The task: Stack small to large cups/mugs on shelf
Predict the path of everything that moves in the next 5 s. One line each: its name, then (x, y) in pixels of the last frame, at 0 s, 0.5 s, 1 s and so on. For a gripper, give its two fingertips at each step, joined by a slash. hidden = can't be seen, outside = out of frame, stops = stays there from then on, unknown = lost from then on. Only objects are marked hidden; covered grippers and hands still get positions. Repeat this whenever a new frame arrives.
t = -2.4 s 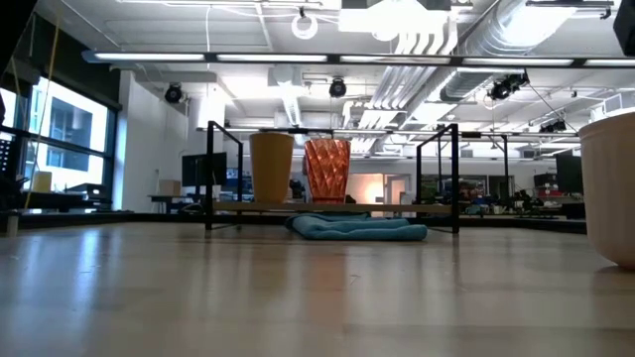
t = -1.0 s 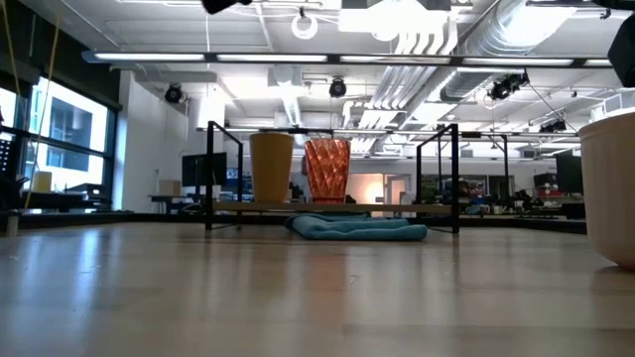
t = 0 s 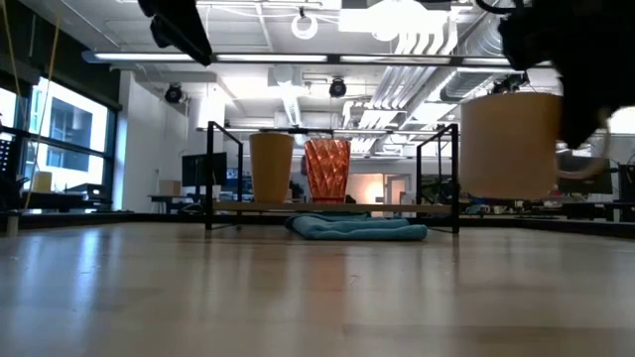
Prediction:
pale pink mug: (520, 146) (463, 127) (420, 115) (402, 112) (397, 126) (385, 147) (383, 155) (379, 144) (382, 137) (389, 140) (392, 142)
robot's left gripper: (211, 67)/(211, 59) (199, 56)/(203, 47) (195, 58)/(198, 48) (196, 57)/(200, 47) (199, 54)/(202, 44) (199, 54)/(202, 44) (198, 54)/(202, 44) (198, 54)/(202, 44) (198, 54)/(201, 44) (197, 54)/(200, 44) (201, 51)/(204, 40)
robot's right gripper: (571, 176)/(571, 176) (463, 141)/(463, 141) (430, 132)/(430, 132) (414, 125)/(414, 125) (405, 138)/(405, 138) (387, 152)/(387, 152) (385, 163)/(386, 163) (379, 147)/(379, 147) (382, 141)/(382, 141) (403, 148)/(403, 148) (387, 143)/(387, 143)

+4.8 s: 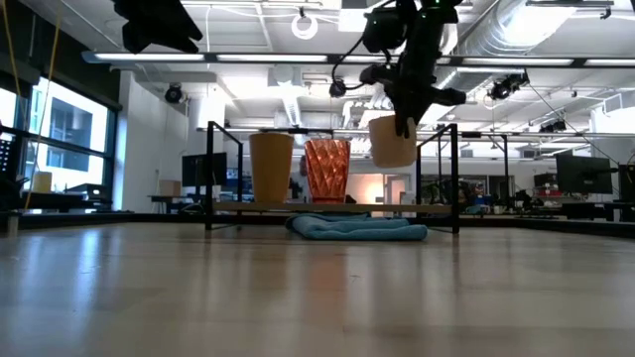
pale pink mug: (393, 141) (391, 143) (388, 144) (382, 158) (381, 162) (382, 162) (378, 162) (376, 166) (379, 175) (383, 177) (384, 178)
robot's right gripper: (403, 147)/(403, 147) (382, 141)/(382, 141) (390, 148)/(390, 148) (381, 167)/(381, 167) (381, 167)/(381, 167) (381, 167)/(381, 167) (378, 166)/(378, 166) (375, 169)/(375, 169) (378, 179)/(378, 179) (383, 180)/(383, 180) (380, 179)/(386, 181)

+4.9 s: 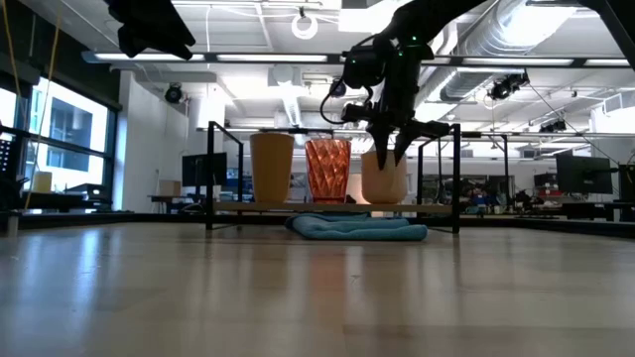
robot's left gripper: (193, 58)/(195, 47) (192, 57)/(194, 45) (192, 57)/(194, 45) (192, 57)/(194, 45) (192, 57)/(194, 45) (191, 57)/(193, 44) (193, 55)/(195, 42) (213, 30)/(215, 14) outside outside outside
robot's right gripper: (380, 180)/(386, 181) (380, 180)/(386, 181) (384, 180)/(390, 181) (382, 179)/(388, 180) (382, 169)/(389, 170) (389, 144)/(395, 145) (385, 106)/(391, 107) (383, 49)/(387, 50) outside outside outside

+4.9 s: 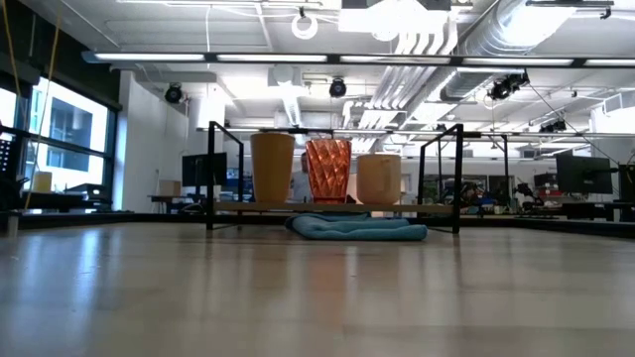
robot's right gripper: outside outside outside outside outside outside outside (497, 10)/(492, 17) (489, 34)/(485, 41) (483, 46)/(480, 51) (476, 71)/(474, 76)

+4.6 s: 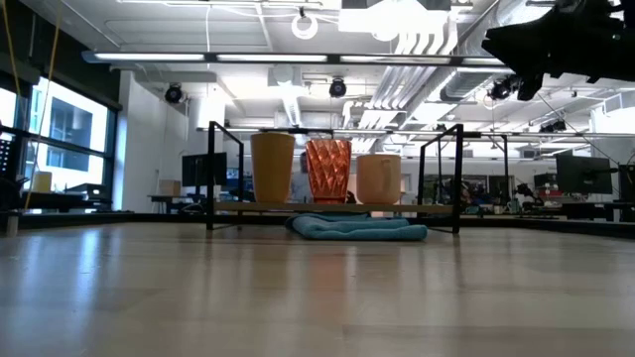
robot's right gripper: (480, 53)/(478, 59) (476, 71)/(474, 76) (474, 93)/(472, 98) (480, 128)/(478, 132) (490, 150)/(487, 153) (483, 140)/(480, 144) (479, 109)/(476, 113) (487, 101)/(484, 105) (486, 119)/(482, 122) (499, 120)/(493, 124) (497, 121)/(491, 124)

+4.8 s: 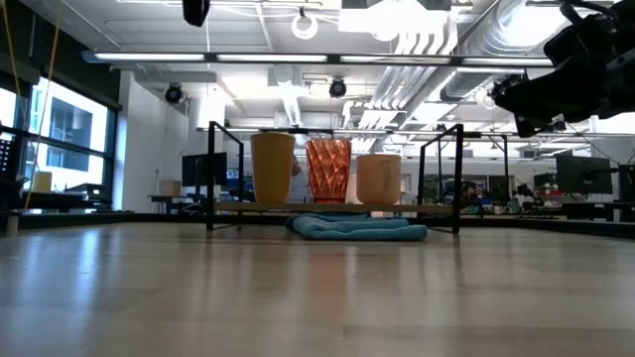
robot's left gripper: outside outside outside outside outside outside outside (160, 24)/(154, 8) (167, 71)/(159, 56) (162, 83)/(151, 68) (164, 85)/(153, 74)

